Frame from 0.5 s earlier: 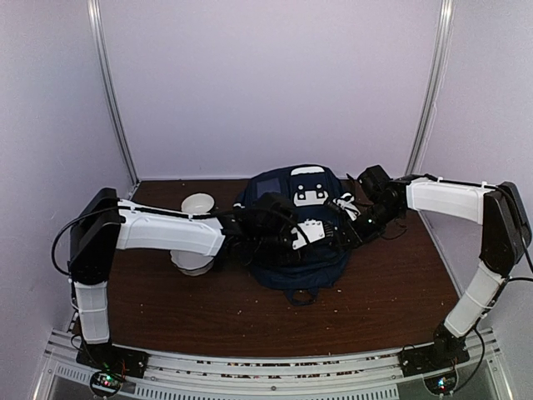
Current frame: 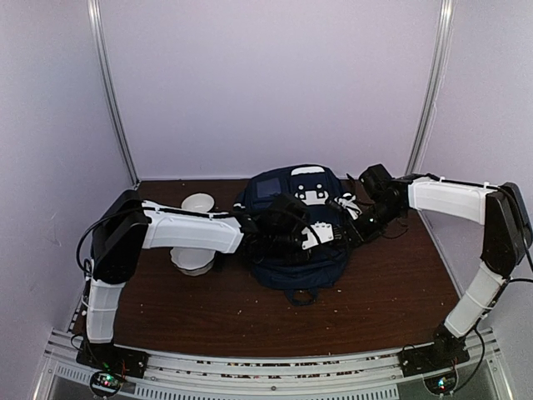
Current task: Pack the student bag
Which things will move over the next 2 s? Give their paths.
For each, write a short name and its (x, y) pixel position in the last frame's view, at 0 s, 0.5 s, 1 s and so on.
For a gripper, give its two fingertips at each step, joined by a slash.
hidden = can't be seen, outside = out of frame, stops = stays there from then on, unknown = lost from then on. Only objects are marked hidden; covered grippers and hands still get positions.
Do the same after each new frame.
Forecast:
left gripper: (344, 234)/(340, 247) (343, 235)/(338, 247) (335, 226)/(329, 239) (288, 196)/(280, 215) (231, 174)/(219, 196)
right gripper: (344, 239)/(349, 247) (345, 234)/(350, 241) (354, 218)/(359, 224) (376, 191)/(380, 197) (384, 179)/(388, 187)

